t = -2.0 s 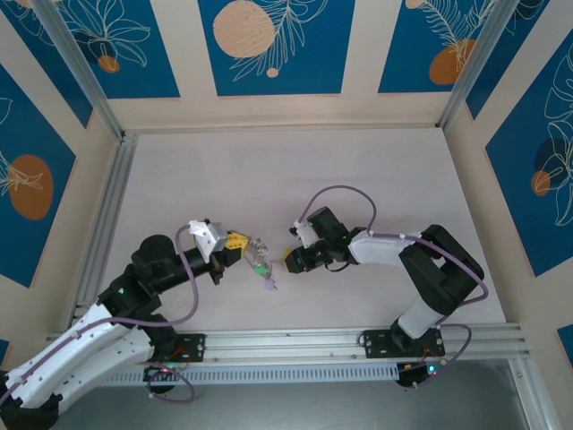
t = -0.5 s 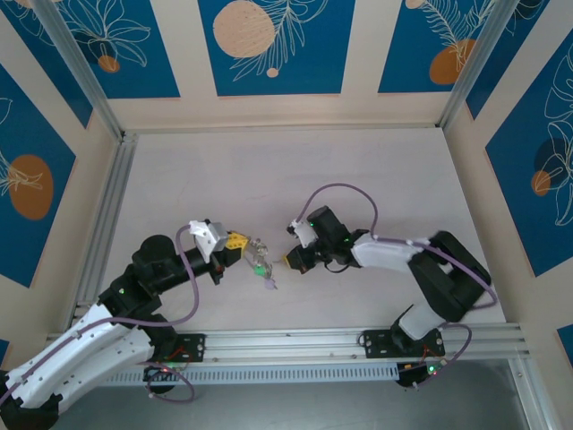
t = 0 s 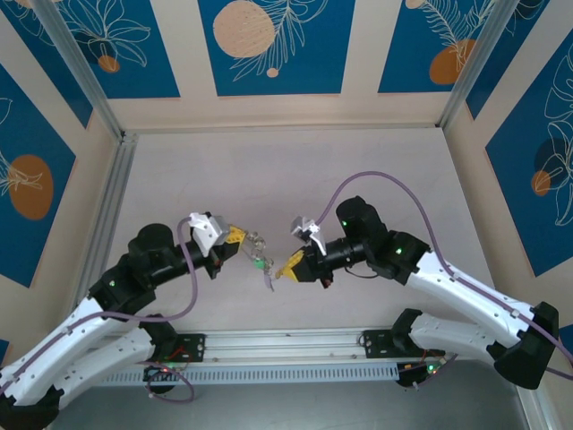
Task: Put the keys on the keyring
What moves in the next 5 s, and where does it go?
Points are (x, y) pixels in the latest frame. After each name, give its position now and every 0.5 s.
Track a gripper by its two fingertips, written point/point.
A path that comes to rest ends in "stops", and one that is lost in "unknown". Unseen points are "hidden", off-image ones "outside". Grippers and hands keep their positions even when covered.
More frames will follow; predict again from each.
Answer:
metal keyring with tagged keys: (256, 252) (268, 268) (272, 273) (269, 270) (267, 268) (265, 267) (265, 268) (265, 269) (268, 272) (271, 276) (268, 273)
key with yellow tag: (280, 273) (278, 271) (277, 269) (276, 261) (276, 261) (278, 270) (275, 267) (274, 266) (275, 264) (274, 261) (277, 266)
robot's left gripper: (245, 234)/(245, 234) (259, 254)/(259, 254) (264, 259)/(264, 259) stops
robot's right gripper: (284, 271)/(284, 271) (279, 269)/(279, 269) (281, 259)/(281, 259) (288, 238)/(288, 237) (276, 257)/(276, 257) (273, 263)/(273, 263) (271, 259)/(271, 259) (270, 258)/(270, 258) (273, 256)/(273, 256) (273, 251)/(273, 251) (274, 258)/(274, 257)

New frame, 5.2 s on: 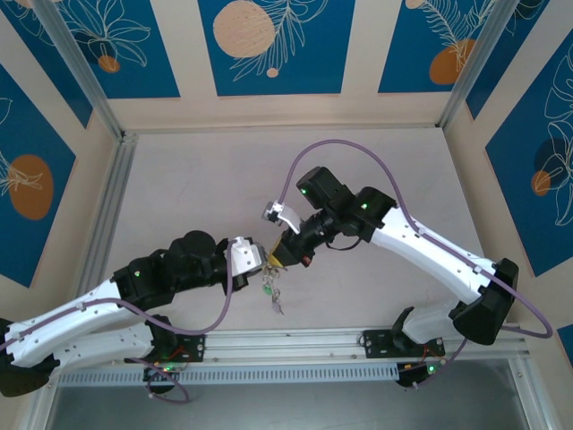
metal keyring with tagged keys: (267, 271) (265, 268) (266, 271) (269, 273) (270, 273) (269, 274) (266, 274) (263, 275) (262, 277) (264, 280) (266, 283)
key with yellow tag: (278, 268) (276, 270) (276, 268) (274, 265) (273, 264) (271, 264) (270, 266) (269, 267) (268, 274) (268, 282) (271, 283)
robot's left gripper: (265, 260)/(265, 260) (265, 261)/(265, 261) (265, 263)/(265, 263) (265, 262)/(265, 262) (265, 260)/(265, 260) (265, 259)/(265, 259) (261, 260)/(261, 260) (258, 264)/(258, 264) (259, 268)/(259, 268) (262, 272)/(262, 272) (264, 273)/(264, 273)

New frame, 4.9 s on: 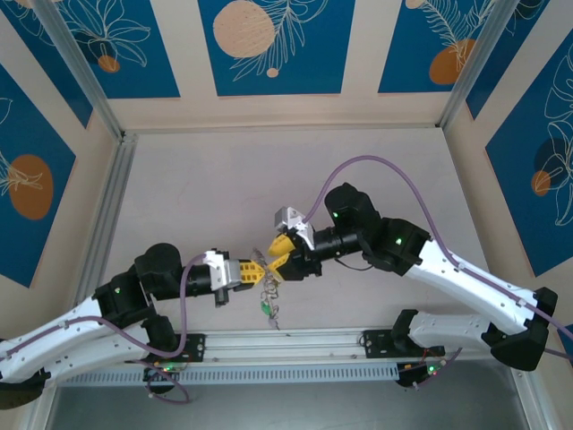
metal keyring with tagged keys: (266, 283) (265, 283) (267, 277) (270, 270) (276, 253) (279, 221) (273, 210) (267, 213) (264, 216) (261, 219) (261, 222)
key with yellow tag: (271, 282) (269, 287) (272, 279) (274, 271) (279, 248) (282, 215) (276, 207) (271, 210) (268, 211) stops
robot's left gripper: (264, 273)/(264, 273) (263, 273)/(263, 273) (263, 273)/(263, 273) (265, 266)/(266, 270) (265, 225)/(272, 241) (269, 185)/(274, 198) (270, 181)/(272, 192) (264, 187)/(266, 197) (263, 198)/(263, 198) stops
robot's right gripper: (269, 268)/(269, 254) (268, 276)/(268, 259) (268, 274)/(268, 264) (269, 269)/(269, 269) (281, 248)/(281, 247) (284, 192)/(284, 191) (279, 196)/(279, 196) (271, 201)/(271, 200) (269, 202)/(269, 202) (270, 209)/(270, 202) (274, 204)/(274, 204)

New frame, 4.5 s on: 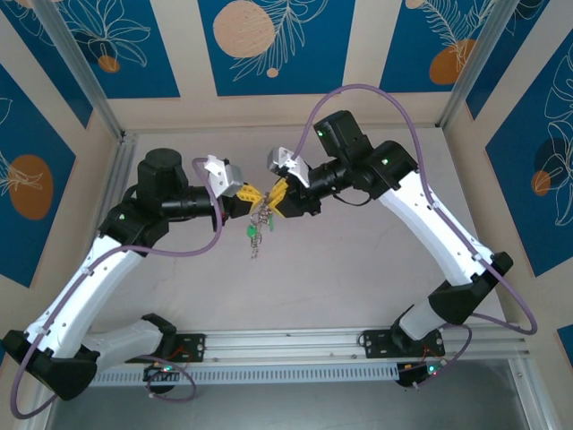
metal keyring with tagged keys: (261, 219) (261, 222) (262, 224) (262, 226) (262, 225) (259, 225) (252, 232) (261, 235) (265, 233) stops
key with yellow tag: (265, 212) (267, 215) (270, 218) (268, 218) (266, 219) (265, 220) (268, 220) (270, 221) (272, 222) (269, 228) (270, 229)
robot's left gripper: (261, 197)/(261, 197) (262, 197)/(262, 197) (260, 200)/(260, 200) (259, 201)/(259, 201) (260, 203)/(260, 203) (260, 201)/(260, 201) (261, 199)/(261, 199) (263, 203)/(263, 203) (260, 202)/(261, 209) (255, 199)/(257, 208) (261, 205)/(263, 213)
robot's right gripper: (270, 209)/(270, 202) (274, 204)/(274, 204) (268, 205)/(268, 204) (277, 212)/(278, 199) (273, 204)/(273, 189) (264, 210)/(265, 193) (265, 203)/(265, 203) (269, 207)/(269, 207) (271, 210)/(271, 209) (270, 214)/(270, 214) (269, 217)/(269, 217)

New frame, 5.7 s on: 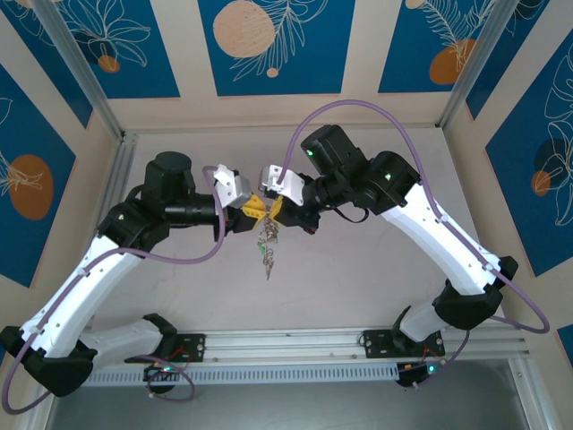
metal keyring with tagged keys: (268, 236) (269, 238) (269, 239) (277, 235) (277, 223) (274, 219) (273, 227) (271, 224) (265, 224) stops
key with yellow tag: (270, 230) (272, 230) (273, 232) (279, 225) (280, 214) (277, 209) (274, 218) (274, 222) (269, 223) (274, 221) (273, 219)
robot's left gripper: (265, 209)/(266, 215) (270, 213)/(270, 217) (269, 216)/(269, 216) (275, 205)/(275, 205) (276, 194)/(276, 194) (272, 175)/(276, 186) (270, 196)/(272, 205) (268, 210)/(269, 218) (267, 211)/(267, 211) (270, 209)/(270, 209) (271, 208)/(271, 208)
robot's right gripper: (272, 217)/(272, 217) (272, 217)/(272, 216) (271, 220)/(271, 215) (278, 211)/(279, 207) (281, 199)/(281, 199) (281, 192)/(281, 192) (278, 204)/(278, 204) (271, 208)/(271, 208) (270, 208)/(270, 208) (277, 207)/(277, 206) (277, 207)/(277, 207)

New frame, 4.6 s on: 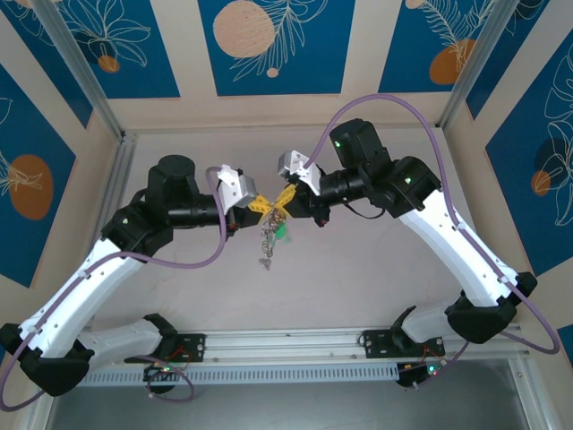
metal keyring with tagged keys: (271, 228) (268, 225) (274, 216) (276, 222) (274, 226) (273, 223) (270, 225) (266, 228) (261, 231) (267, 230) (271, 229)
robot's right gripper: (278, 206)/(278, 206) (277, 210)/(277, 207) (288, 214)/(289, 211) (288, 210)/(289, 202) (285, 205)/(285, 198) (283, 208)/(283, 203) (280, 211)/(280, 210) (276, 207)/(276, 207) (270, 214)/(270, 214) (270, 211)/(270, 211) (278, 198)/(278, 197)

